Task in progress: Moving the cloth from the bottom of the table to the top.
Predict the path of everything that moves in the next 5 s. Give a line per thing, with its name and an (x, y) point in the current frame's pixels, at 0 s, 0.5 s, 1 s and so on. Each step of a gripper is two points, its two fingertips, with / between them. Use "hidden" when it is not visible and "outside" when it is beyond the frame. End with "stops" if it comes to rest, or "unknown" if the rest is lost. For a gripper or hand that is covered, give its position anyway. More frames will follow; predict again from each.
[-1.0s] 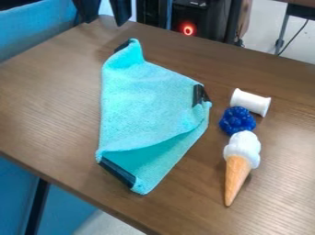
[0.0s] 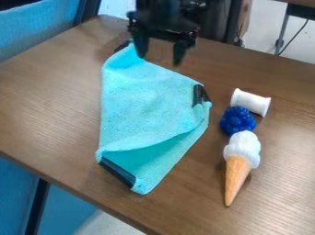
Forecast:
turquoise cloth with black tape: (149, 117) (149, 117) (149, 117) (149, 117) (149, 117) (151, 117) (147, 115) (137, 125) (125, 130) (99, 119) (65, 104)
black robot gripper: (142, 57)/(176, 65) (175, 73)/(210, 79) (190, 80)/(225, 86) (183, 90)/(219, 96) (195, 101)/(209, 101) (198, 98)/(207, 97) (185, 77)/(192, 76) (157, 85)/(165, 84) (120, 79)/(130, 76) (86, 55)/(96, 52) (57, 29)/(66, 27)

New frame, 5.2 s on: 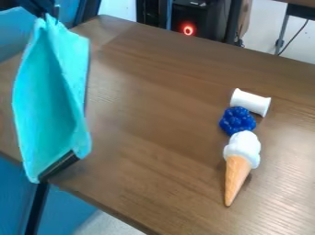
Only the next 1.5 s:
turquoise cloth with black tape: (51, 98) (77, 97) (112, 99) (142, 101)
black robot gripper: (45, 19)/(55, 17) (90, 34)/(98, 32) (139, 51)/(146, 48) (178, 71)/(185, 69)

